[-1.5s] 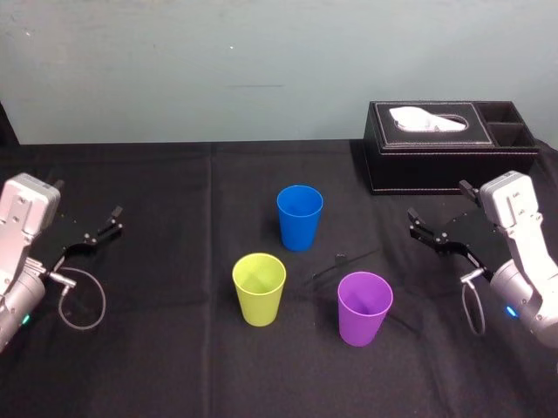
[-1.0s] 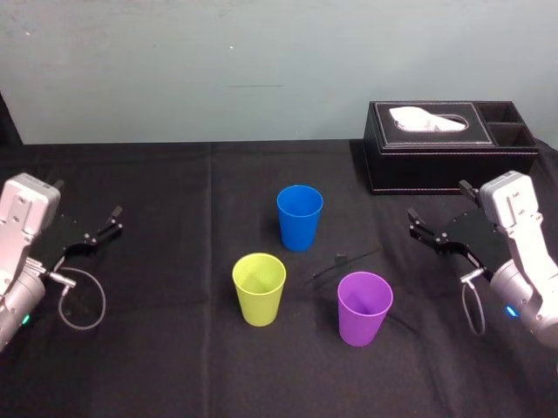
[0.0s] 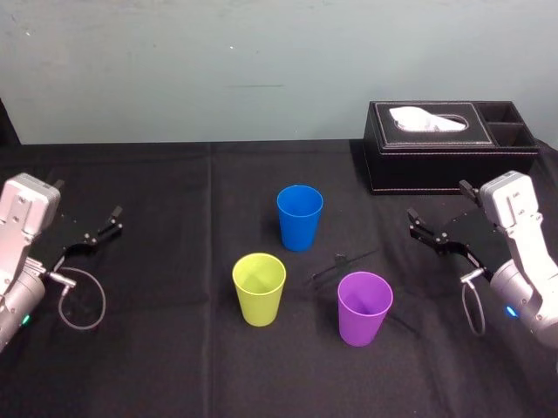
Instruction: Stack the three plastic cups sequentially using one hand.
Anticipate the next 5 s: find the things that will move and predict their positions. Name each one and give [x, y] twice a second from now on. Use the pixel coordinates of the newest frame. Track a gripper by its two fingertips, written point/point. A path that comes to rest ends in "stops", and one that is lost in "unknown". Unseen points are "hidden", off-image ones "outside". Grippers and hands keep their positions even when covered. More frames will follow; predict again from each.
robot's right gripper: [409, 207]/[456, 182] [409, 204]/[457, 180] [428, 205]/[475, 180] [436, 239]/[477, 206] [428, 286]/[465, 247] [405, 315]/[438, 273] [388, 328]/[420, 285] [375, 331]/[405, 288] [363, 331]/[392, 289] [352, 323]/[381, 283] [345, 319]/[374, 280]

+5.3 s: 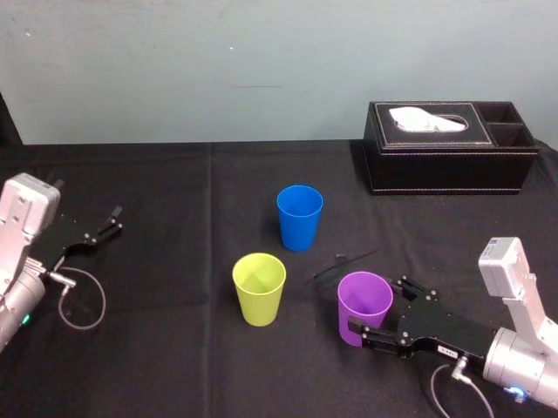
purple plastic cup: [364, 308] [364, 306] [364, 306] [367, 278] [357, 250] [333, 221] [319, 193] [311, 175] [306, 167] [302, 170] [301, 173]
robot's right gripper: [346, 317]/[374, 280] [349, 312]/[371, 283] [349, 312]/[371, 283] [355, 292]/[378, 264] [342, 254]/[366, 224] [315, 231]/[339, 200] [301, 195]/[327, 166] [295, 177]/[321, 152] [289, 169]/[315, 146] [286, 173]/[311, 149] [283, 176]/[309, 153]

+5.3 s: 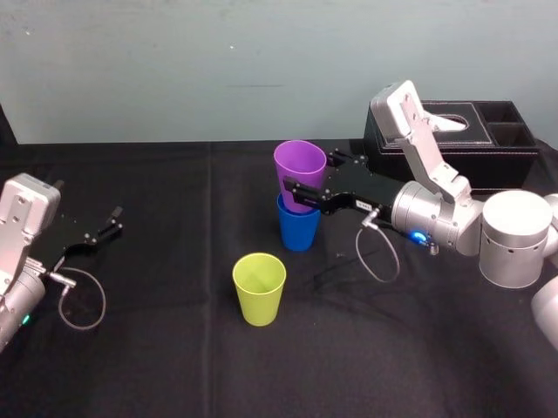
purple plastic cup: [300, 175] [301, 179] [300, 192] [300, 206] stops
robot's right gripper: [283, 176]/[308, 154] [284, 181]/[309, 159] [285, 182]/[310, 160] [282, 186]/[315, 157] [281, 187]/[316, 156] [290, 185]/[325, 154] [306, 212]/[340, 176] [296, 260]/[326, 219] [288, 299]/[315, 254] [282, 311]/[308, 266] [275, 316]/[300, 271]

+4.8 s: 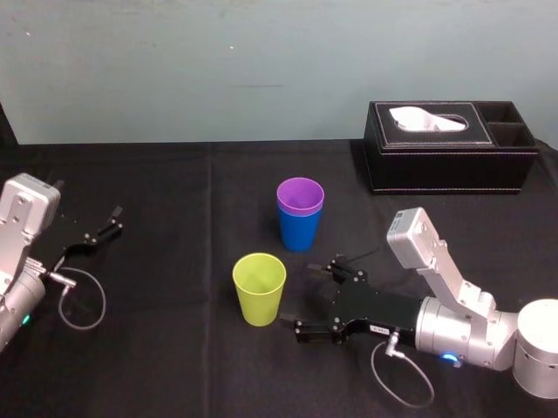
lime green plastic cup: [259, 288] [259, 288] [259, 288] [259, 288] [258, 288] [258, 287] [256, 289] [255, 289] [261, 286] [281, 259] [299, 220]
robot's right gripper: [278, 314]/[303, 269] [268, 317]/[294, 272] [258, 313]/[284, 270] [248, 313]/[273, 270] [241, 309]/[267, 266] [236, 307]/[262, 265] [238, 302]/[259, 269] [239, 301]/[259, 270] [242, 300]/[262, 269] [264, 271]/[287, 241] [281, 229]/[306, 200]

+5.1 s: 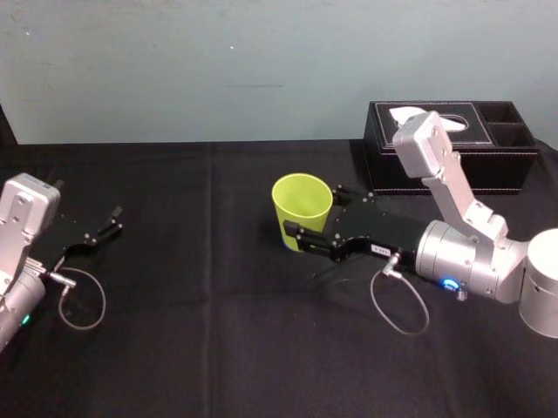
lime green plastic cup: [302, 212] [303, 195] [304, 177] [304, 167] [303, 168] [303, 170] [303, 172] [301, 177] [301, 182] [301, 191] [300, 204]
robot's right gripper: [282, 221]/[308, 192] [285, 191]/[311, 164] [287, 175]/[313, 151] [284, 172]/[311, 150] [286, 171]/[313, 150] [287, 172]/[314, 152] [285, 175]/[312, 155] [283, 181]/[309, 162] [283, 184]/[309, 165] [279, 187]/[314, 162] [280, 186]/[315, 160]

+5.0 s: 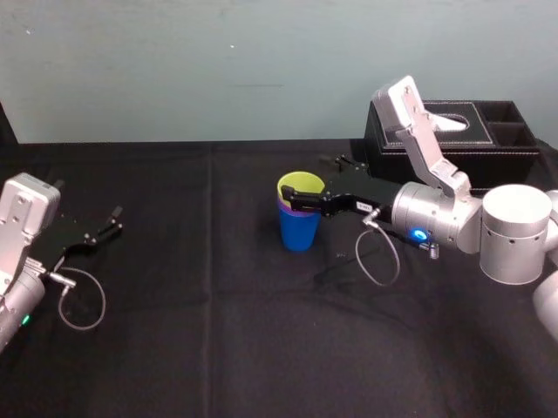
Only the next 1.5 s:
robot's right gripper: [280, 186]/[315, 160] [326, 166]/[365, 141] [385, 171]/[427, 150] [399, 208]/[440, 189]

